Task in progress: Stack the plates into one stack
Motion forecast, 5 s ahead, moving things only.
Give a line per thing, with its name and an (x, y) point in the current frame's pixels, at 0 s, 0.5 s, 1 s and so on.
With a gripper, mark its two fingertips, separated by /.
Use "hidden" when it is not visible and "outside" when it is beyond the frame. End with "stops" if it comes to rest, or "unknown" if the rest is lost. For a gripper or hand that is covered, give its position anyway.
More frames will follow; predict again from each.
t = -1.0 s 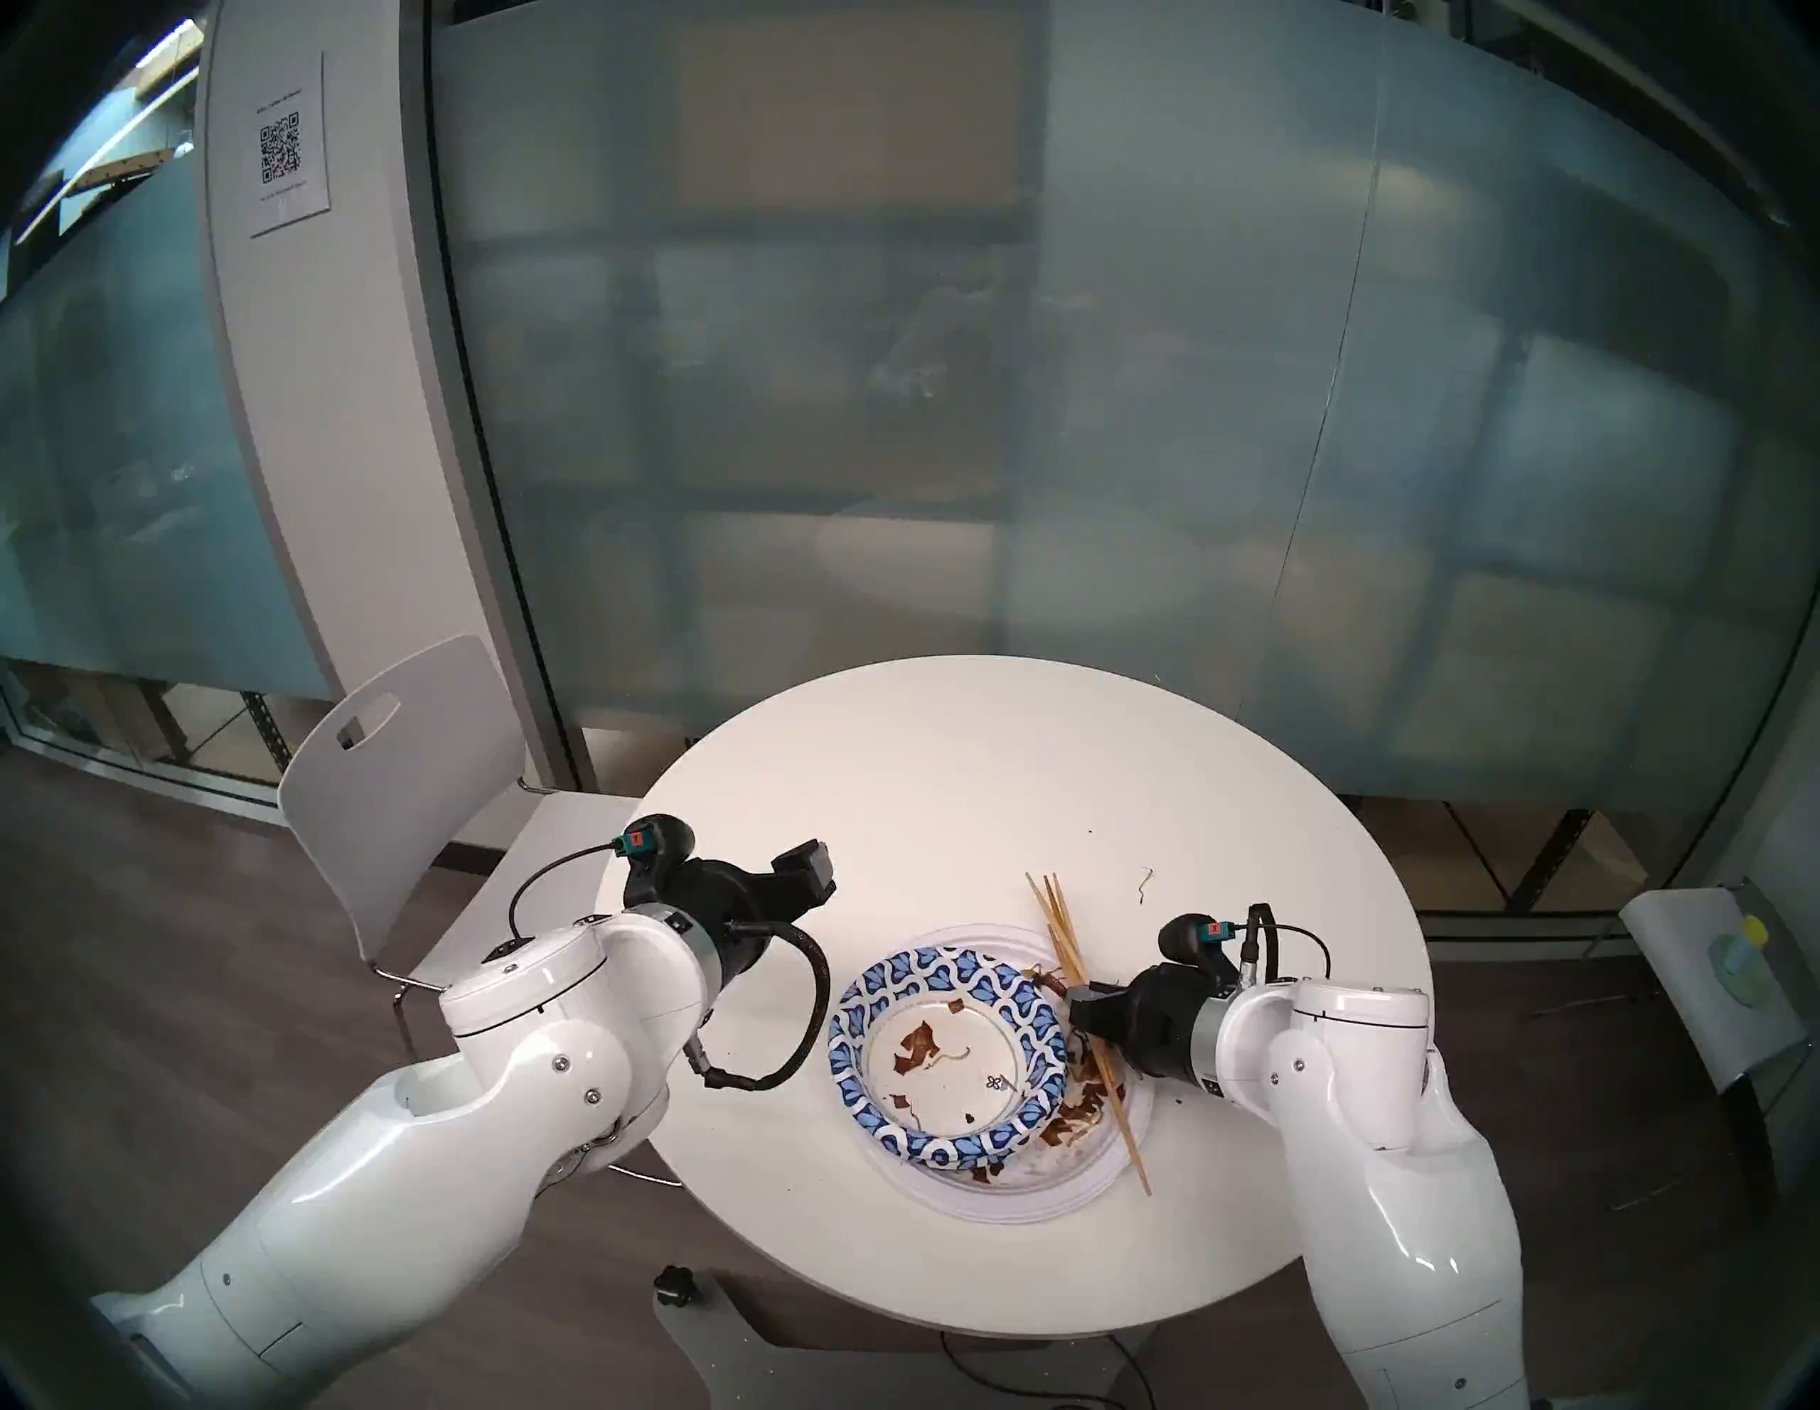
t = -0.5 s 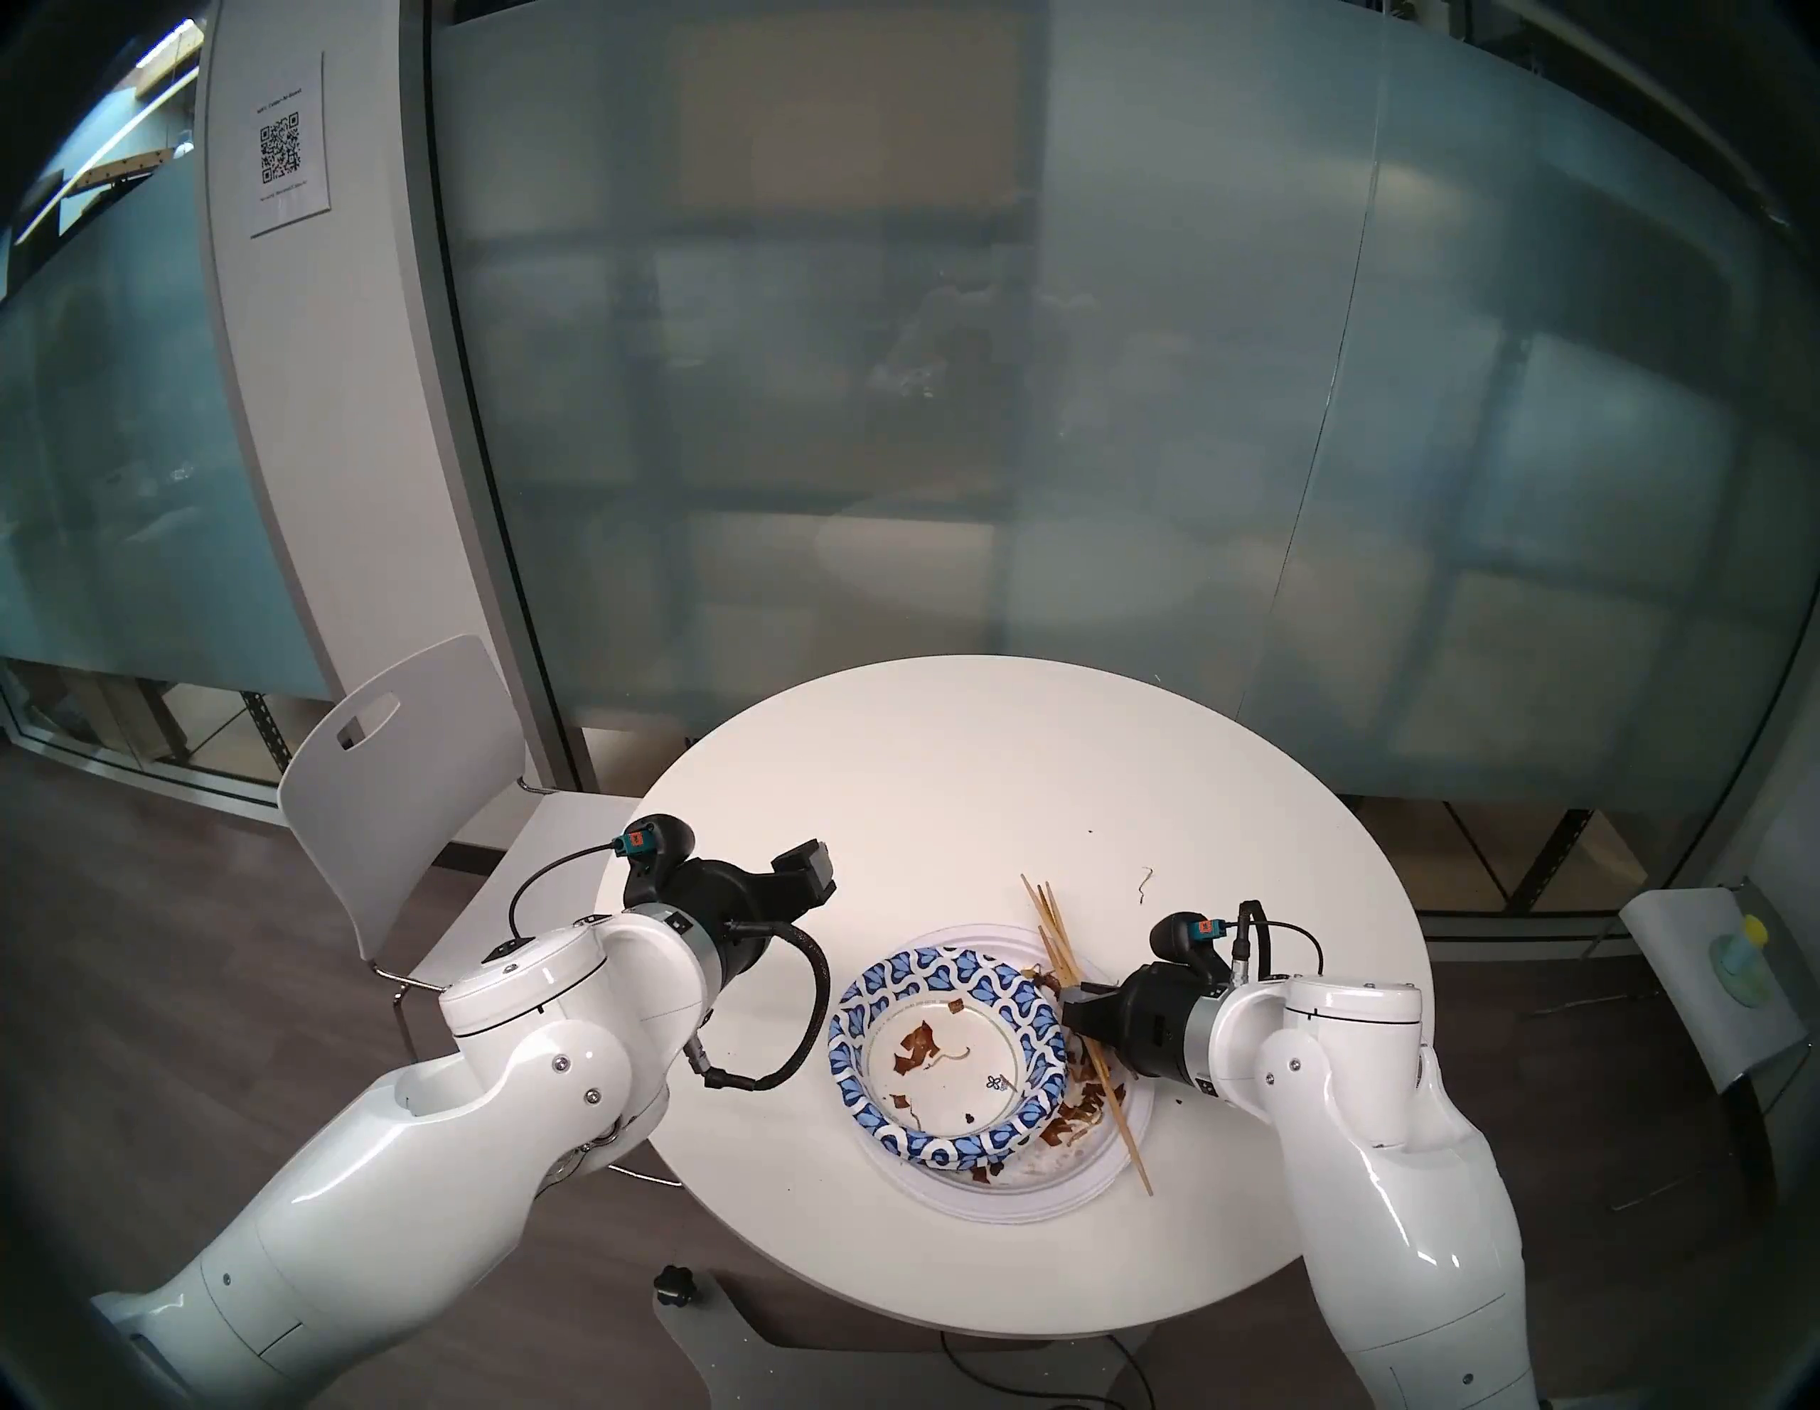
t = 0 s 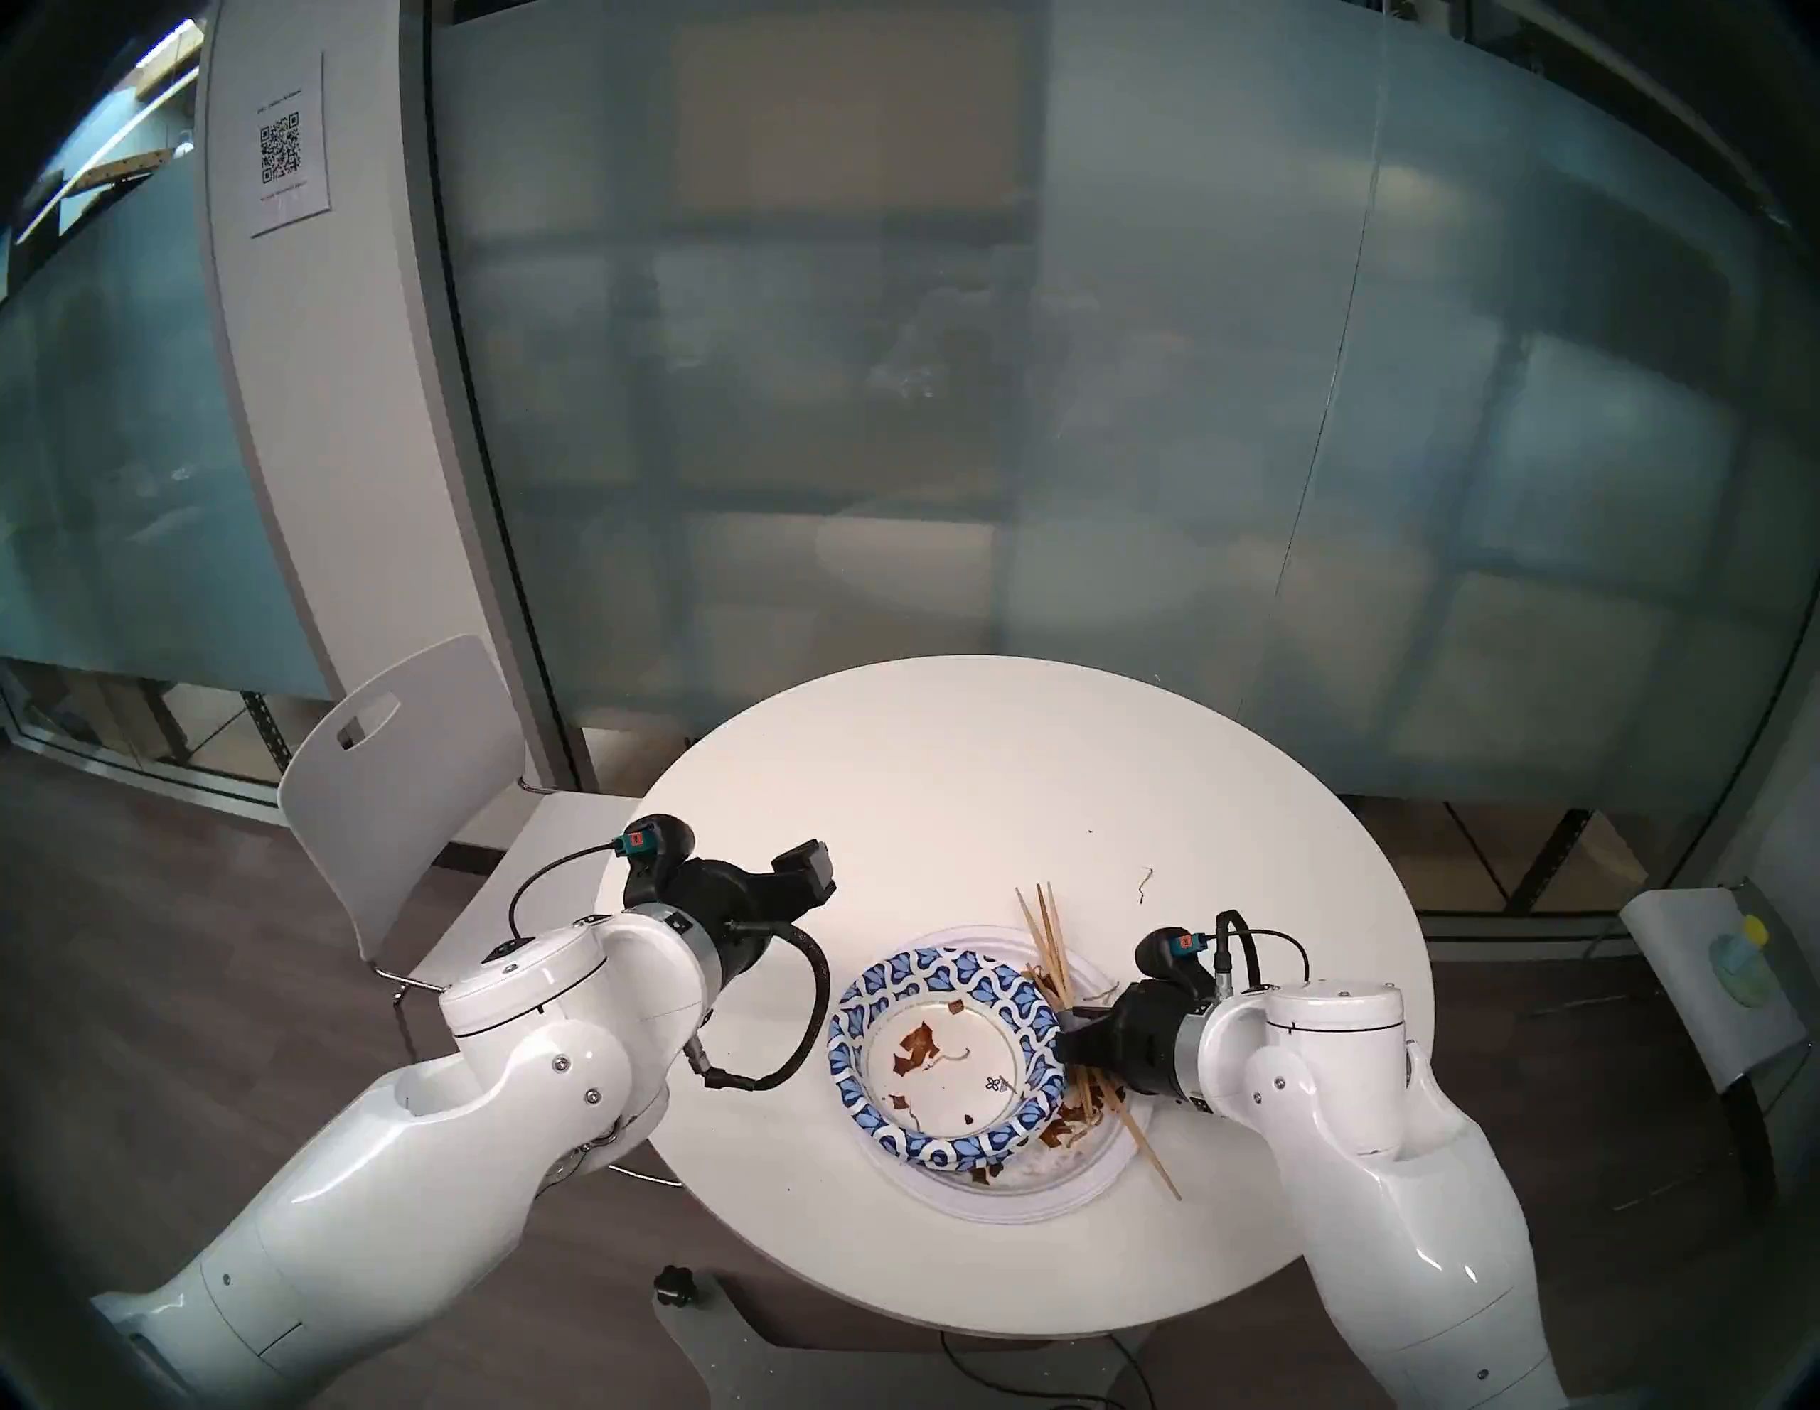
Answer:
blue patterned paper bowl: (947, 1057) (954, 1057) (973, 1033) (991, 1006) stops
white plate with food scraps: (1001, 1075) (1006, 1072) (1024, 1049) (1043, 1023) stops
wooden chopsticks: (1086, 1021) (1091, 1018) (1103, 997) (1113, 975) stops
robot's right gripper: (1071, 1016)/(1049, 1017) (1079, 1024)/(1056, 1027) (1113, 986)/(1091, 988) (1103, 952)/(1077, 955) (1110, 922)/(1081, 927) (1144, 883)/(1110, 888) (1226, 862)/(1169, 869) (1277, 881)/(1206, 887) stops

